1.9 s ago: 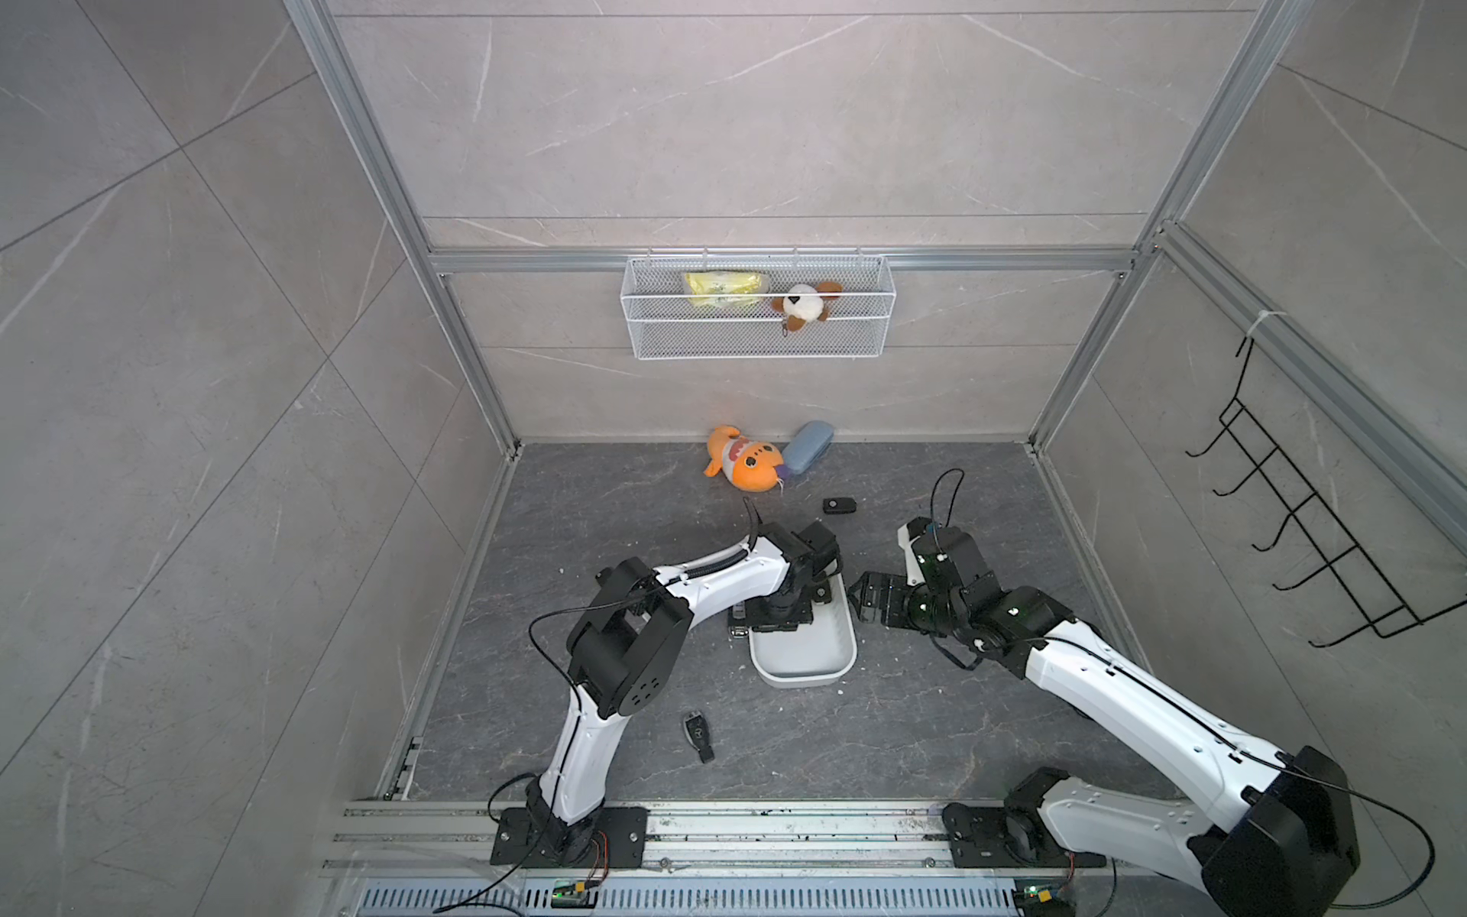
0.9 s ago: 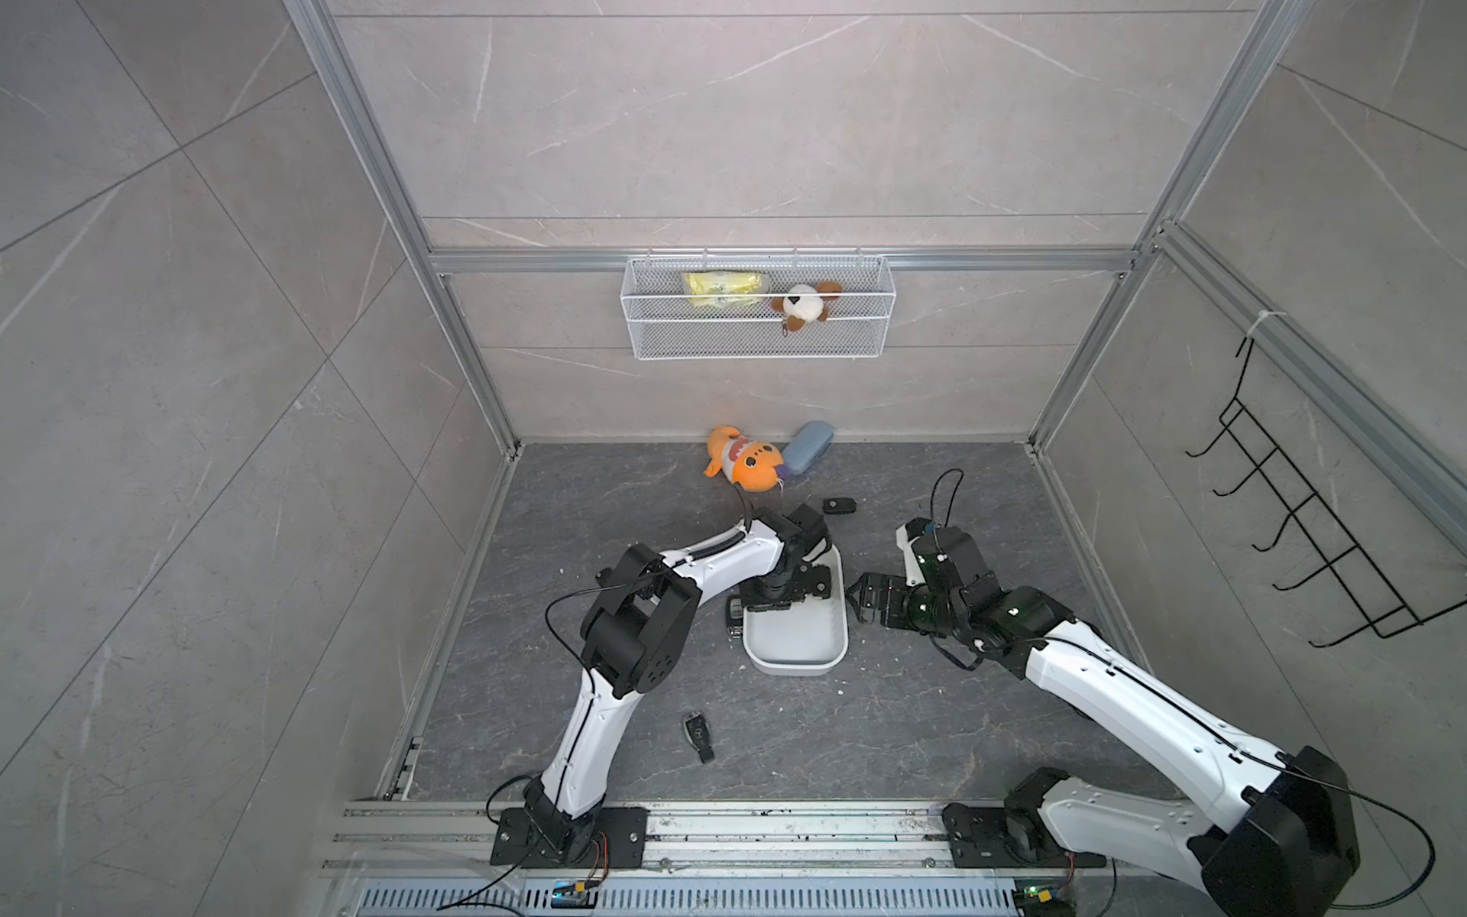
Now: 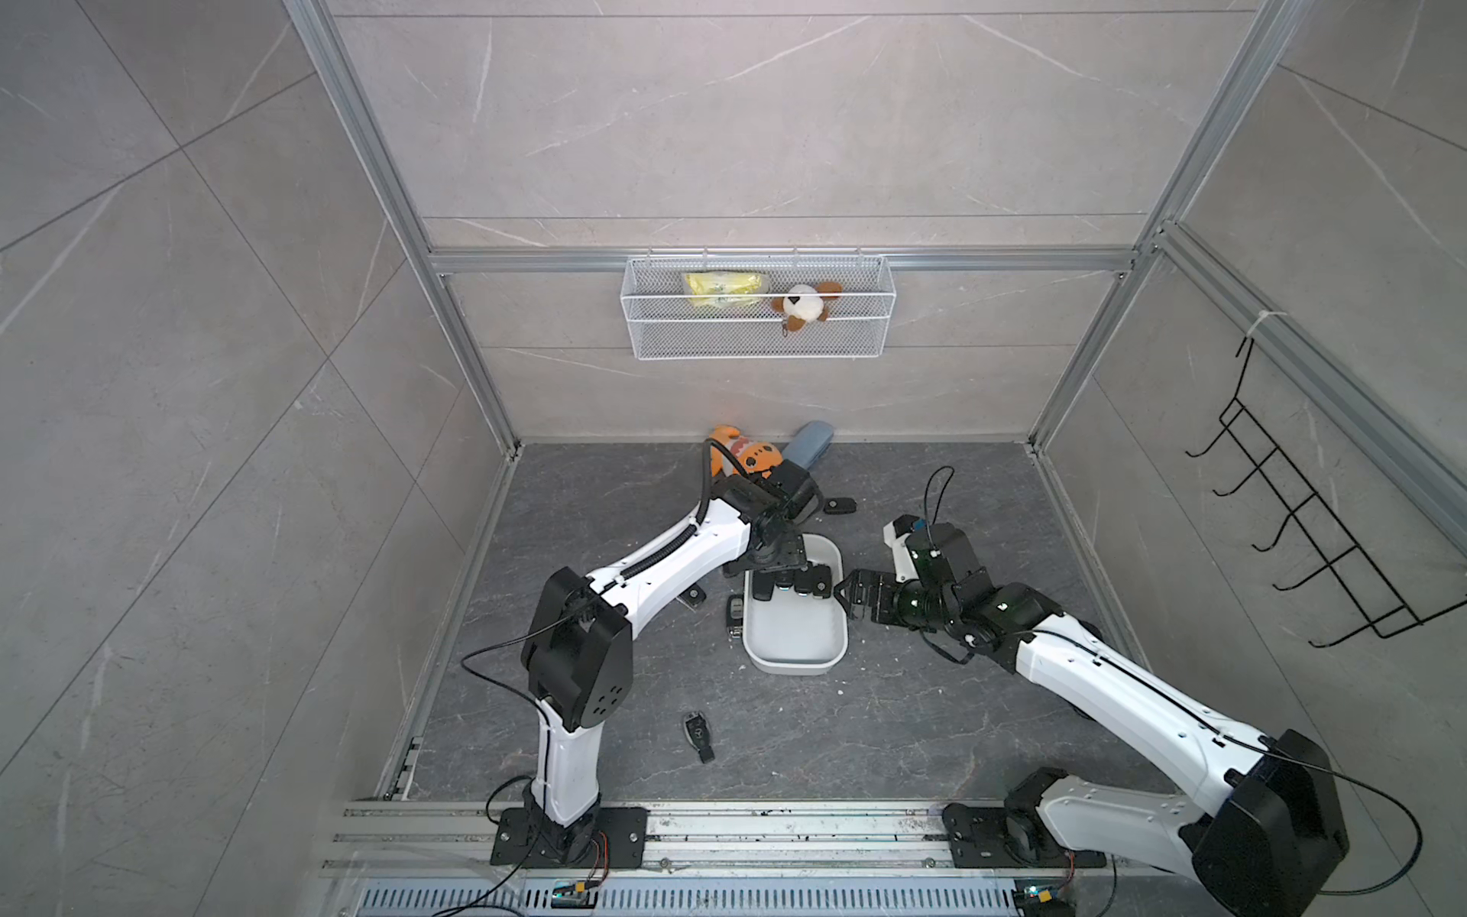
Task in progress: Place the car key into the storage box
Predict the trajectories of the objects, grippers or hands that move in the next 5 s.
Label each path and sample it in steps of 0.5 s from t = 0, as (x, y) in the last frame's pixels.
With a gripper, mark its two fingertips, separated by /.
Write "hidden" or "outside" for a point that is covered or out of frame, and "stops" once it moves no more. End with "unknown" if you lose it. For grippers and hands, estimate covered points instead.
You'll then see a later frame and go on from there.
black car key 2: (690, 594) (690, 594) (690, 594) (690, 593) (692, 592) (712, 591) (758, 599) (770, 614) stops
robot's left gripper: (741, 563)/(788, 557) (677, 579)/(732, 564) (661, 586)/(699, 568) (669, 601)/(700, 586) (681, 594)/(697, 586) (697, 582)/(715, 576) (751, 585)/(771, 583) (763, 606)/(782, 607) (760, 610)/(778, 612) (750, 606)/(776, 610) (748, 605)/(771, 609)
robot's right gripper: (835, 591)/(885, 598) (790, 597)/(838, 597) (757, 599)/(806, 594) (759, 595)/(809, 590) (759, 593)/(809, 588) (768, 595)/(819, 591) (811, 610)/(864, 608) (835, 621)/(890, 621) stops

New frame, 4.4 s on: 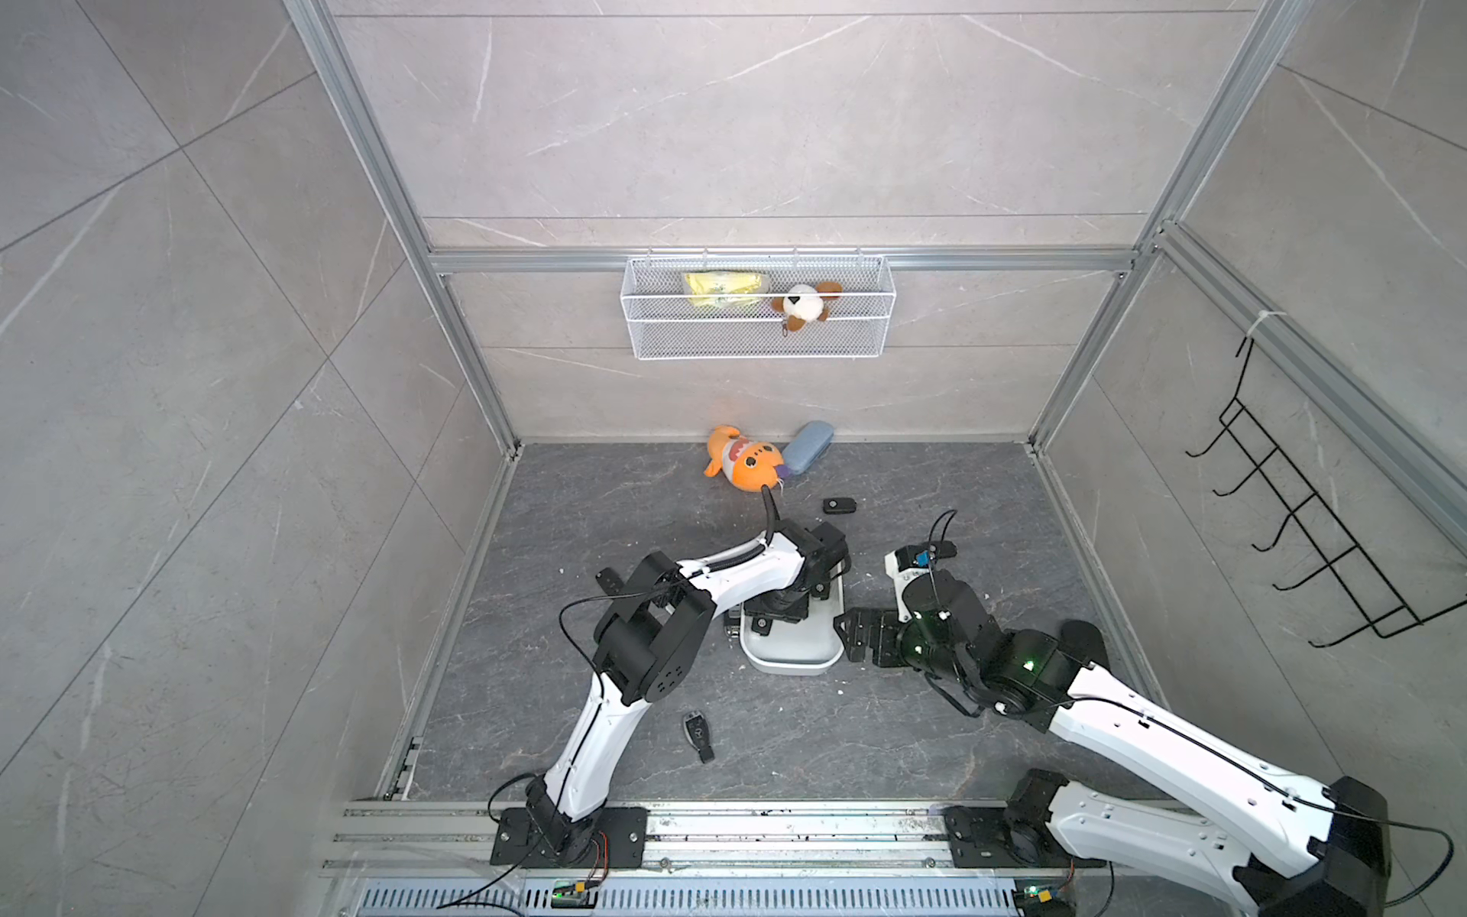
black car key 3: hidden hidden hidden hidden (931, 582) (931, 582) (930, 584) (923, 587) (905, 585) (862, 588) (801, 604)
robot's left gripper: (751, 609)/(775, 612) (749, 605)/(772, 609) (748, 601)/(774, 605) (730, 580)/(787, 579) (725, 571)/(785, 567) (719, 580)/(779, 575) (723, 582)/(783, 576) (730, 585)/(788, 579) (724, 580)/(782, 572) (702, 583)/(757, 570) (689, 584)/(743, 569)
robot's right gripper: (835, 623)/(890, 622) (833, 624)/(888, 624) (832, 623)/(888, 623) (858, 588)/(917, 597) (886, 562)/(941, 579) (898, 546)/(949, 565) (889, 563)/(937, 580) (894, 578)/(932, 588) (898, 583)/(916, 588) (859, 581)/(879, 584) (781, 605)/(801, 606)

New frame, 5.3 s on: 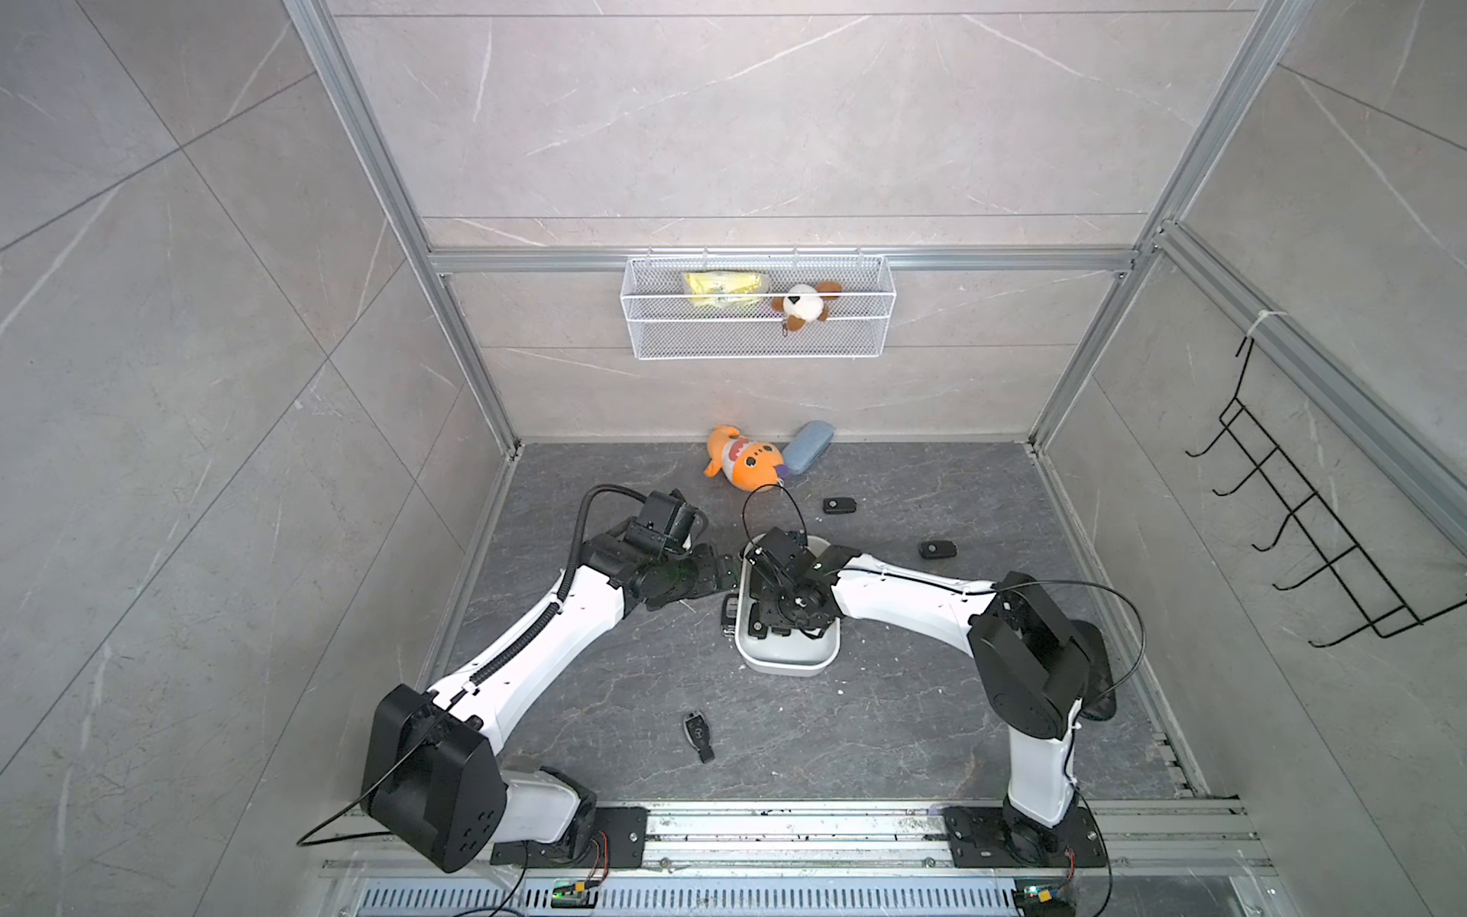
black car key 4: (938, 550) (938, 550) (938, 550) (938, 550) (938, 550) hidden hidden (938, 550) (932, 552) (917, 551) (847, 567)
robot's left gripper: (683, 588)/(738, 572) (680, 590)/(735, 575) (679, 589)/(733, 574) (679, 591)/(734, 575) (698, 580)/(750, 565) (735, 558)/(783, 546) (739, 558)/(787, 546) (735, 558)/(783, 545) (729, 565)/(778, 551) (729, 565)/(778, 551) (701, 578)/(753, 563)
robot's right gripper: (772, 612)/(791, 614) (767, 601)/(786, 604) (765, 599)/(787, 602) (757, 598)/(793, 603) (784, 553)/(841, 563) (879, 531)/(934, 550) (913, 541)/(960, 567) (914, 530)/(950, 552) (926, 546)/(943, 555) (913, 542)/(931, 551) (835, 561)/(855, 566)

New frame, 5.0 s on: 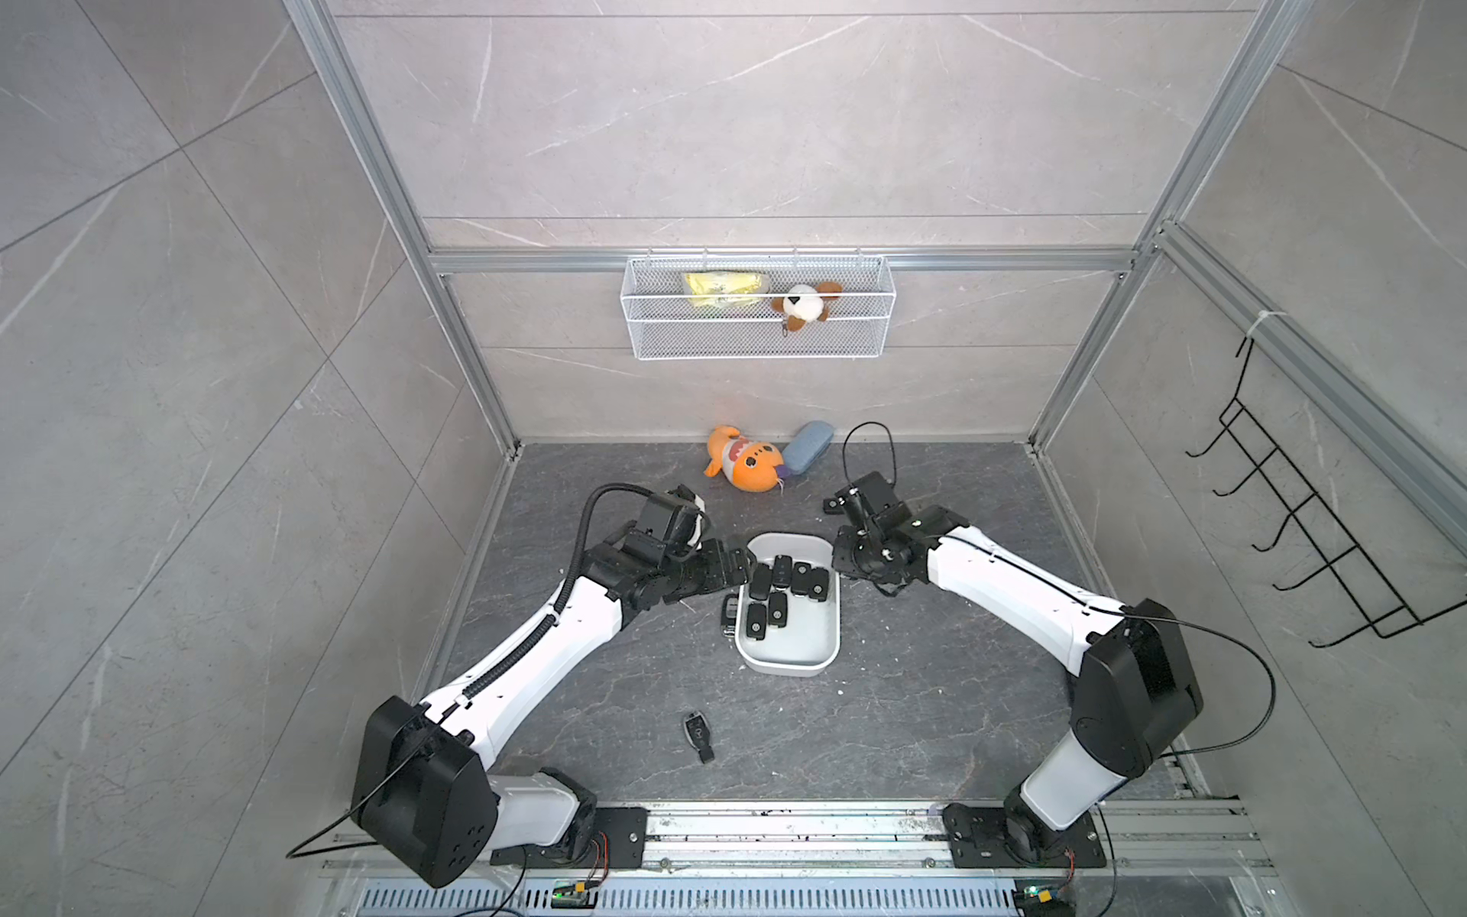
black car key 4: (850, 564) (798, 614) stops
black car key 5: hidden hidden hidden hidden hidden hidden hidden hidden (675, 585) (734, 587) (784, 604)
robot's left gripper: (703, 577)/(755, 562) (686, 585)/(739, 569) (681, 586)/(734, 569) (680, 586)/(733, 569) (661, 586)/(714, 566) (628, 600)/(670, 579) (642, 578)/(675, 566) (652, 581)/(669, 576) (665, 577)/(683, 573) (734, 579)/(753, 577) (793, 610)/(812, 611)
robot's right gripper: (841, 557)/(860, 563) (788, 613)/(808, 615) (789, 606)/(808, 609) (785, 606)/(811, 610) (776, 594)/(810, 600) (750, 562)/(803, 572) (764, 568)/(817, 576) (773, 566)/(827, 574) (780, 573)/(835, 581) (813, 586)/(869, 597) (851, 597)/(909, 610)

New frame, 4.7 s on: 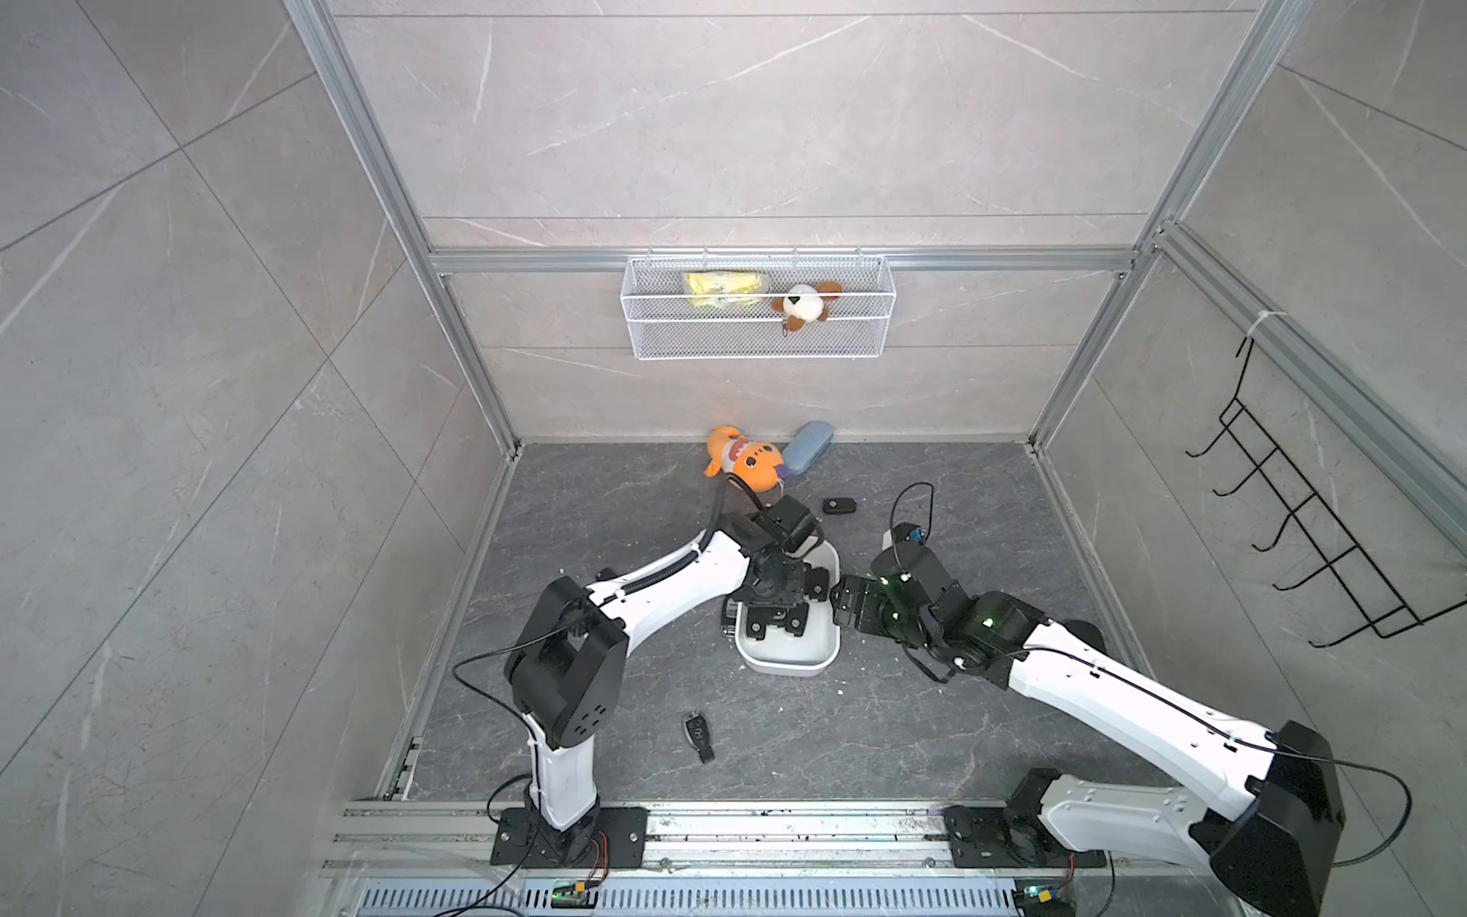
black car key 5: (770, 598) (796, 608) (815, 619) (815, 620) (814, 619) (812, 619) (803, 612) stops
robot's left gripper: (767, 594)/(787, 594) (803, 613)/(822, 614) (807, 609)/(832, 610) (804, 608)/(830, 609) (787, 635)/(811, 636) (798, 637)/(823, 637) (799, 628)/(823, 627) (797, 623)/(825, 623) (760, 609)/(810, 605) (684, 611)/(741, 599) (667, 628)/(716, 616)
robot's right gripper: (832, 594)/(889, 605) (863, 602)/(922, 615) (867, 606)/(927, 619) (861, 607)/(920, 620) (853, 606)/(911, 618) (853, 606)/(911, 619) (853, 606)/(911, 619) (852, 607)/(911, 619) (822, 595)/(877, 602) (781, 591)/(834, 593) (772, 583)/(825, 586)

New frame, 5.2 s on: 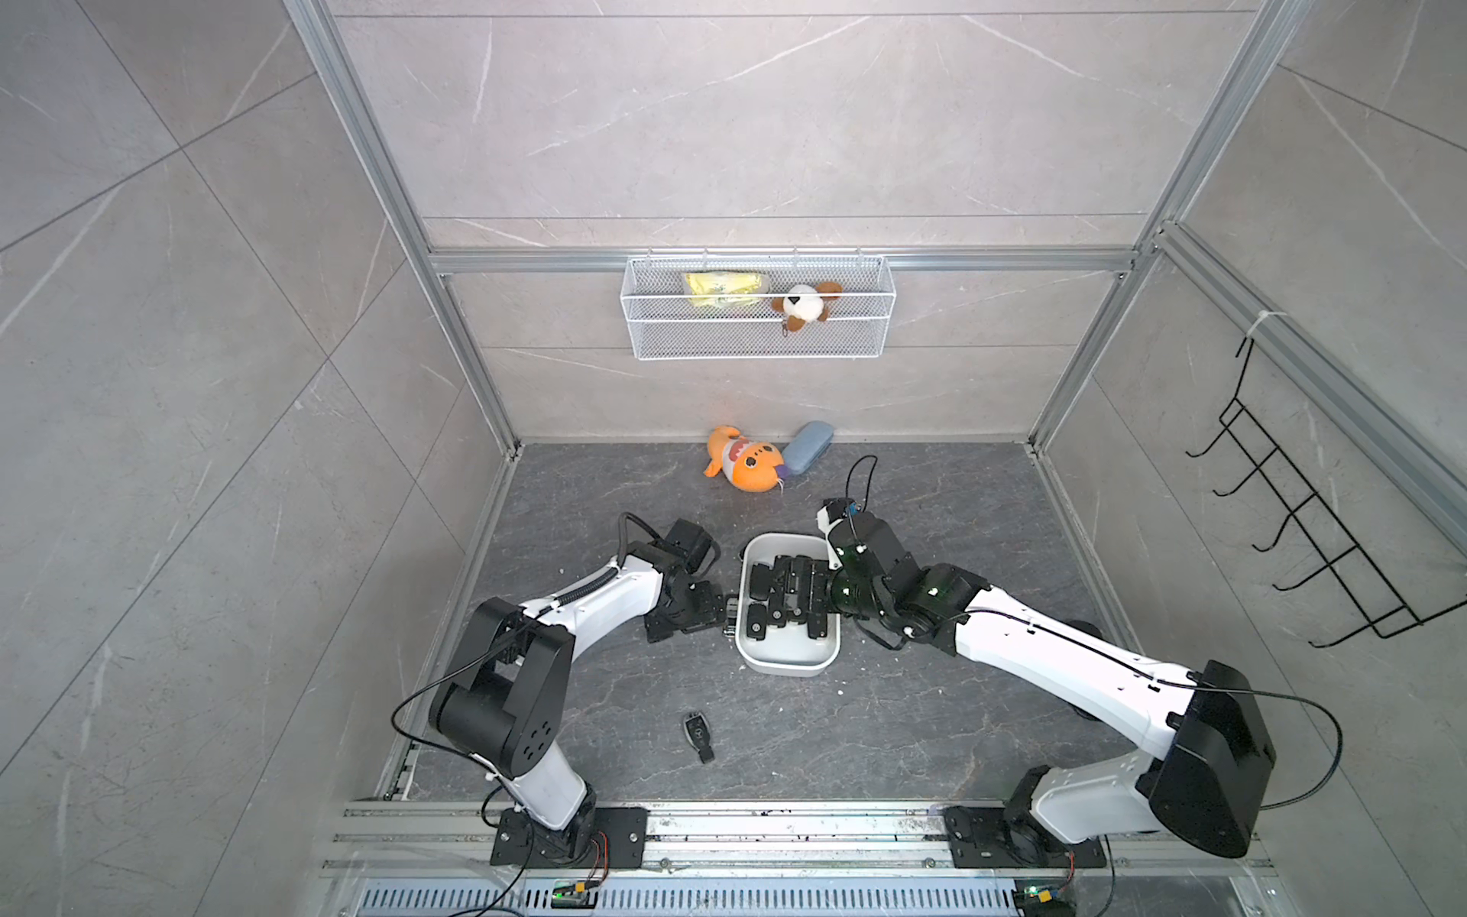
black and silver car key: (729, 614) (729, 614) (731, 620) (729, 621) (724, 621) (723, 622) (733, 626) (782, 628) (799, 637) (811, 644) (814, 646)
robot's left gripper: (675, 632)/(720, 621) (694, 633)/(737, 624) (706, 622)/(747, 615) (713, 617)/(740, 613) (710, 618)/(736, 614) (711, 620)/(731, 616) (723, 612)/(745, 608) (772, 614)/(794, 611) (795, 631)/(817, 628) (802, 639)/(824, 637) (798, 640)/(828, 636)
robot's right gripper: (771, 579)/(824, 582) (773, 578)/(827, 581) (777, 578)/(832, 580) (778, 578)/(833, 580) (778, 583)/(833, 584) (781, 591)/(835, 592) (791, 598)/(845, 600) (815, 609)/(870, 610) (831, 620)/(887, 621) stops

